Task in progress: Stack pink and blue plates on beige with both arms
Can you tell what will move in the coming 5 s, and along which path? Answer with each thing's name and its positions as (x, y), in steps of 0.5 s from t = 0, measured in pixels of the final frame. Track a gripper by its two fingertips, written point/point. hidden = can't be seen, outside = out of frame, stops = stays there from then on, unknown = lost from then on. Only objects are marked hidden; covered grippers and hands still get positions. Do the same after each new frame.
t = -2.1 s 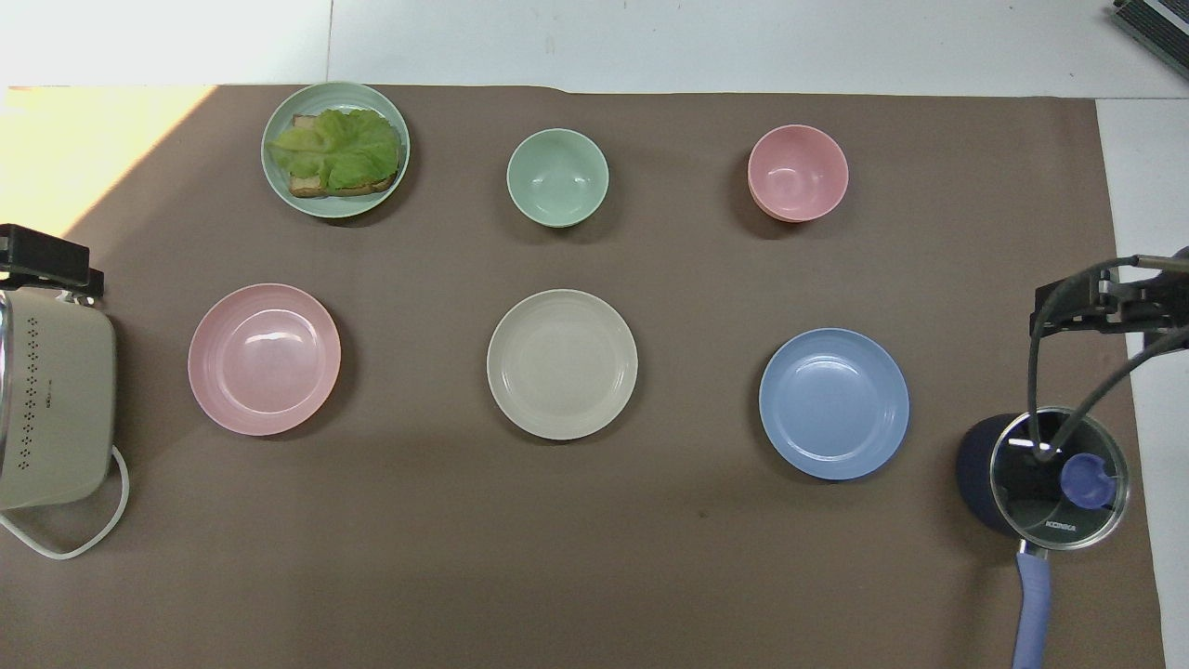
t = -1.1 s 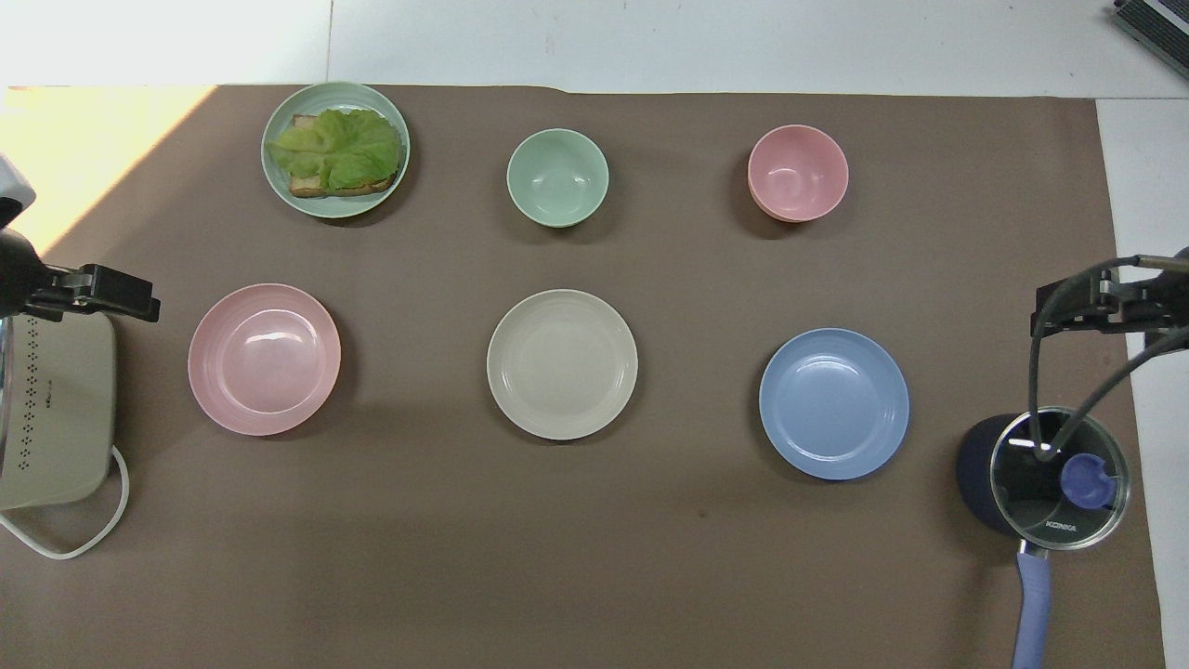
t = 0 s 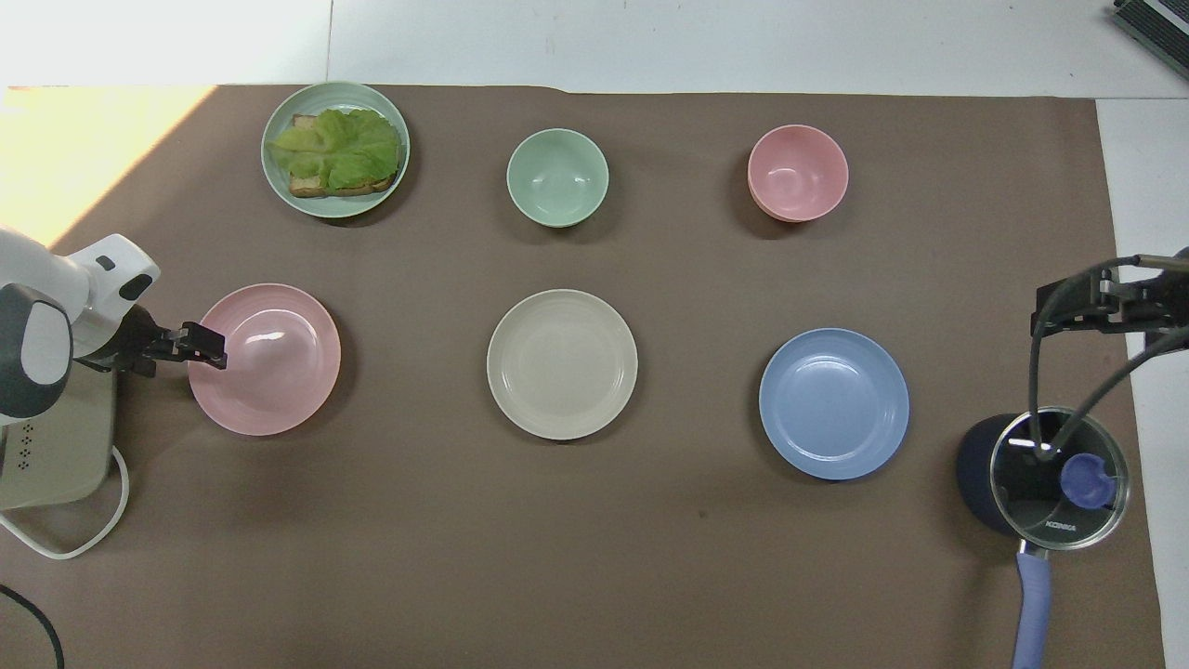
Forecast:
pink plate: (264, 359) (264, 359) (271, 355) (270, 364) (402, 350) (541, 368) (557, 366) stops
robot's left gripper: (218, 359)/(152, 368) (232, 377)/(167, 392) (213, 387)/(200, 390) (184, 384)/(180, 386) (399, 379)/(395, 381) (479, 388)/(472, 390) (428, 330)/(367, 350) (219, 256)/(124, 254) (169, 261)/(62, 257) (142, 260)/(35, 259) (143, 260)/(36, 259)
robot's right gripper: (1147, 343)/(1040, 326) (1148, 343)/(1040, 326) (1148, 343)/(1040, 326) (1148, 343)/(1040, 326) (1151, 344)/(1044, 327) (1152, 344)/(1045, 327) (1152, 345)/(1045, 327) (1155, 345)/(1048, 327) (1158, 345)/(1051, 326) (1100, 330)/(1004, 314) (999, 359)/(922, 350)

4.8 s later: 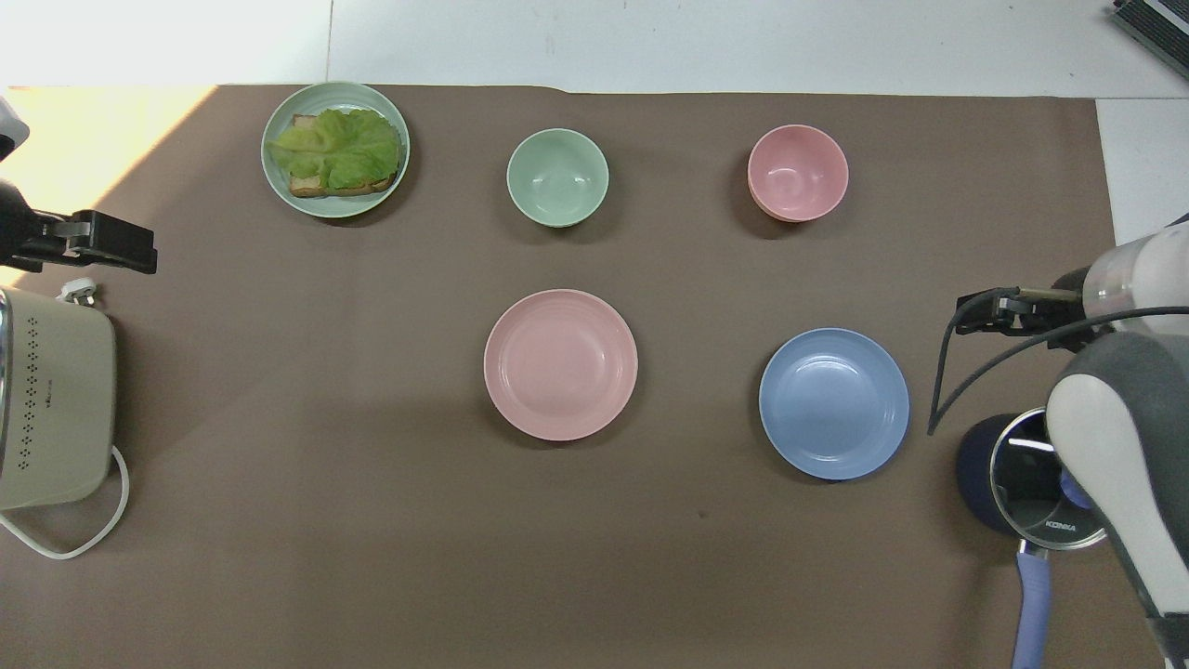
blue plate: (834, 403) (834, 403) (834, 403) (834, 403) (834, 403) (816, 382) (739, 368) (665, 360) (599, 361) (571, 365) (564, 365)
robot's right gripper: (1041, 340)/(957, 327) (986, 371)/(912, 363) (940, 384)/(873, 381) (935, 396)/(873, 395) (903, 399)/(884, 397) (893, 380)/(889, 380) (807, 366)/(803, 365) (734, 366)/(730, 365) (680, 368)/(676, 367) (642, 373)/(639, 373) (640, 372)/(633, 371)

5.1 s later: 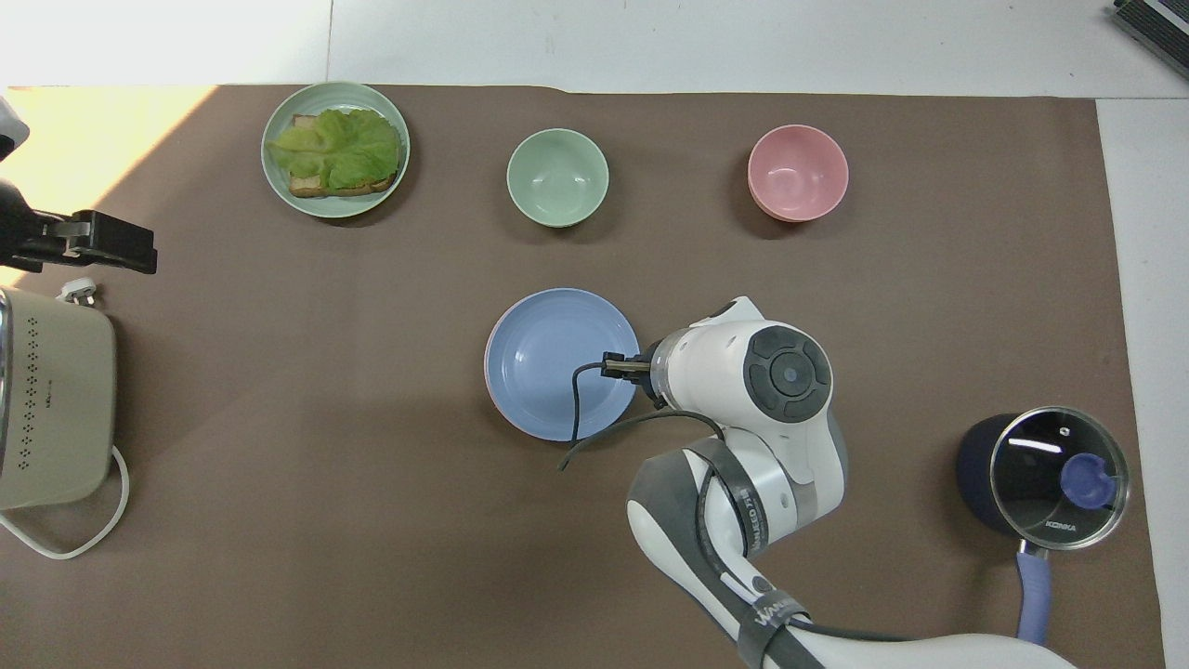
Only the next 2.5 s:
robot's right gripper: (645, 372)/(628, 370) (719, 341)/(653, 325) (962, 331)/(884, 304) (1151, 335)/(1045, 309) (1163, 307)/(1053, 283) (1149, 304)/(1040, 286)

